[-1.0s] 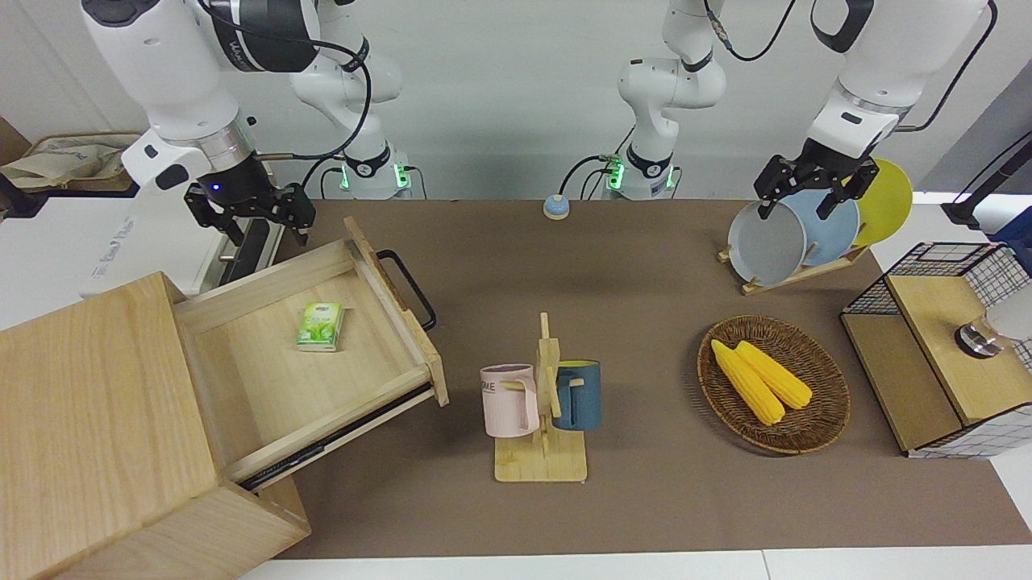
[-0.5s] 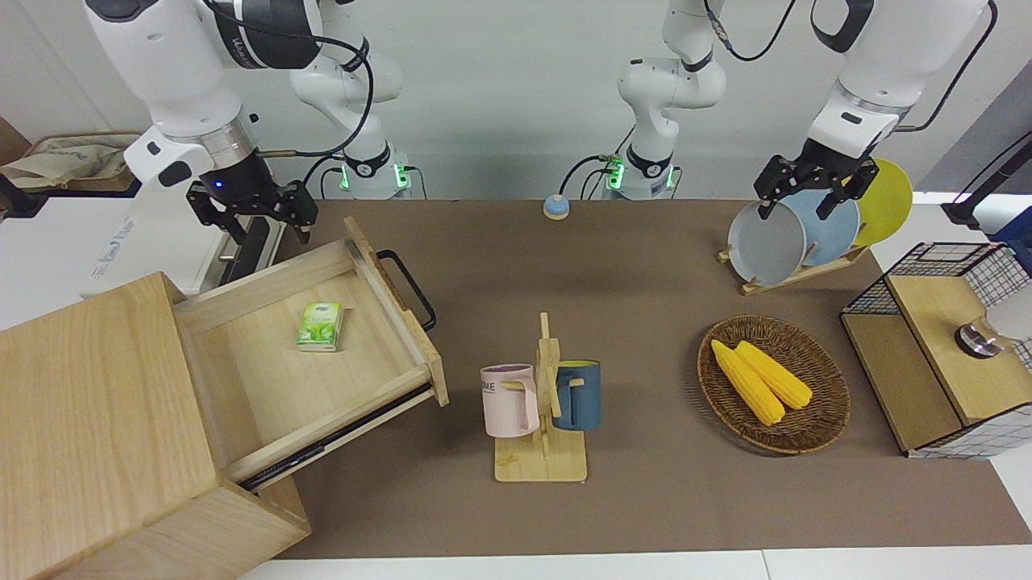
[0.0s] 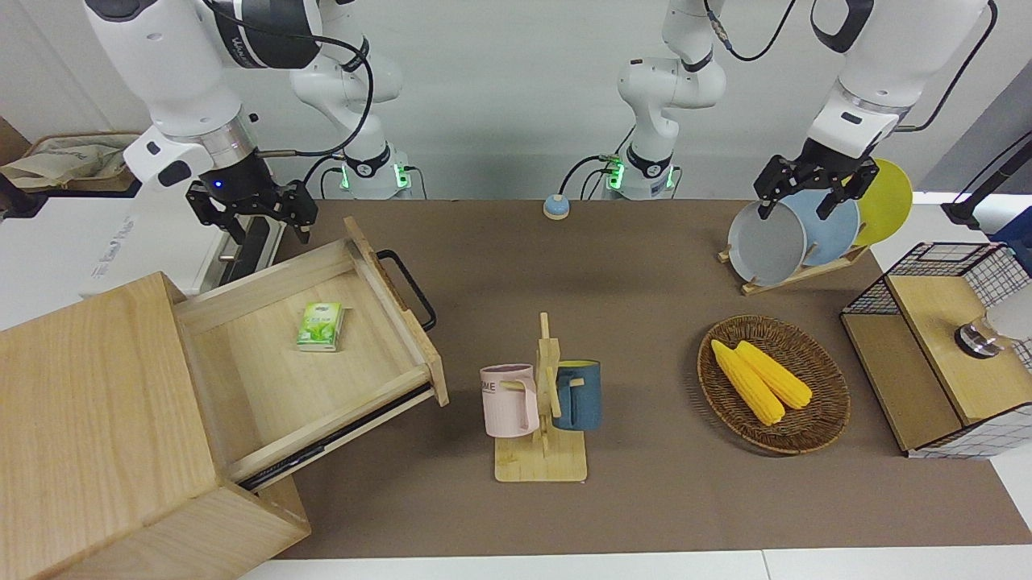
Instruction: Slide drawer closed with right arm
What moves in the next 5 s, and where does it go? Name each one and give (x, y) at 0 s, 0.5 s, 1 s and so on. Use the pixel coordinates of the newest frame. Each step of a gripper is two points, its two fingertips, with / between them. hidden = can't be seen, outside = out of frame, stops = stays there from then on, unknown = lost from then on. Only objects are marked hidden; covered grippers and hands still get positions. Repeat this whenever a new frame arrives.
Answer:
wooden drawer with black handle: (310, 350) (310, 350) (310, 350) (310, 350) (310, 350) (310, 350) (310, 350) (302, 355) (285, 362) (241, 383) (204, 401)
small green packet: (321, 325) (321, 325) (321, 325) (321, 325) (321, 325) (321, 325) (321, 325) (313, 329) (295, 338) (250, 357) (212, 374)
robot's right gripper: (243, 239)/(302, 239) (257, 242)/(293, 242) (278, 242)/(279, 242) (317, 226)/(318, 226) (401, 212)/(401, 212) (447, 238)/(448, 238) (451, 279)/(452, 279) (437, 300)/(437, 300) (416, 319)/(416, 319) (375, 338)/(376, 338) (340, 351)/(340, 352)

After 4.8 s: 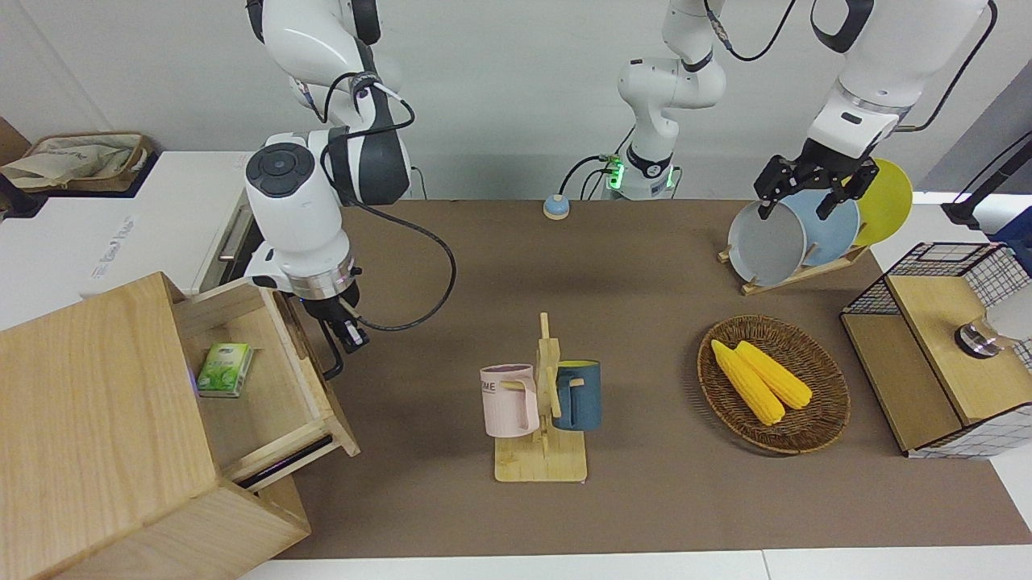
wooden drawer with black handle: (216, 395) (185, 410) (152, 425) (131, 435) stops
small green packet: (224, 369) (195, 382) hidden hidden hidden hidden hidden hidden hidden hidden hidden
robot's right gripper: (352, 347)/(353, 348) (320, 356)/(320, 356) (286, 359)/(287, 359) (265, 360)/(266, 360) (265, 360)/(265, 360) (267, 360)/(267, 360) (312, 353)/(313, 353) (340, 313)/(340, 313) (310, 269)/(311, 269) (288, 238)/(289, 238) (279, 230)/(280, 230)

